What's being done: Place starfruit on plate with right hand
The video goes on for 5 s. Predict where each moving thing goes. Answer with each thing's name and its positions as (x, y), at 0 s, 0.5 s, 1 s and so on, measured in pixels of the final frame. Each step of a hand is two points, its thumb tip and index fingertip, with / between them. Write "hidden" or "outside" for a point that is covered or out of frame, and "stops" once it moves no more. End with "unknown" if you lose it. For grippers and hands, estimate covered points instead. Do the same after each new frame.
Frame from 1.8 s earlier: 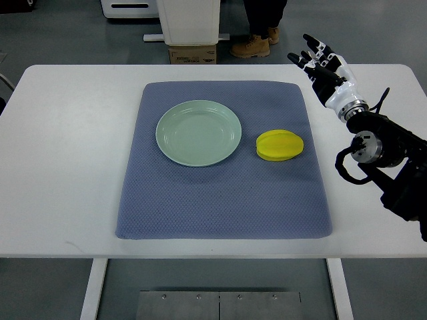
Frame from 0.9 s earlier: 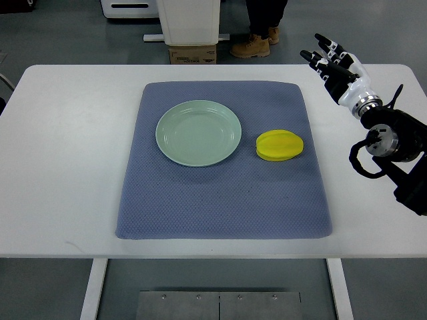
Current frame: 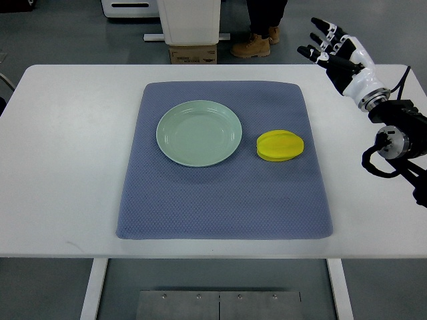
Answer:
yellow starfruit: (280, 145) (280, 145) (280, 145) (280, 145) (280, 145) (280, 145) (280, 145) (280, 145) (279, 145) (280, 141) (286, 127)
right robot hand: (298, 49)/(312, 19) (264, 124)/(265, 82) (262, 140)/(259, 100) (262, 153)/(256, 114) (268, 154)/(262, 115) (272, 157)/(264, 119) (274, 162)/(266, 125) (275, 164)/(267, 127) (275, 161)/(267, 128) (276, 155)/(269, 124) (281, 140)/(275, 110)

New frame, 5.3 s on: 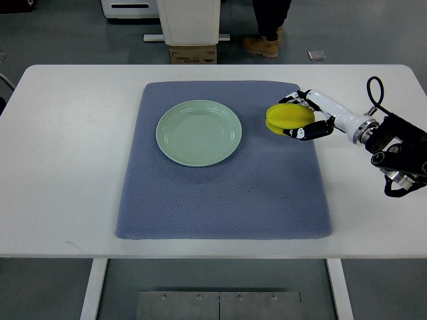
yellow starfruit: (290, 119) (263, 93) (208, 103) (220, 106) (226, 114) (222, 121) (217, 127) (218, 133) stops
right robot hand: (284, 131)/(279, 102) (257, 106)/(252, 75) (202, 116)/(196, 85) (214, 118)/(210, 89) (220, 126)/(216, 98) (216, 132)/(212, 104) (211, 137)/(206, 110) (209, 136)/(202, 101) (212, 111)/(212, 74) (242, 91)/(252, 60) (278, 94)/(292, 69)

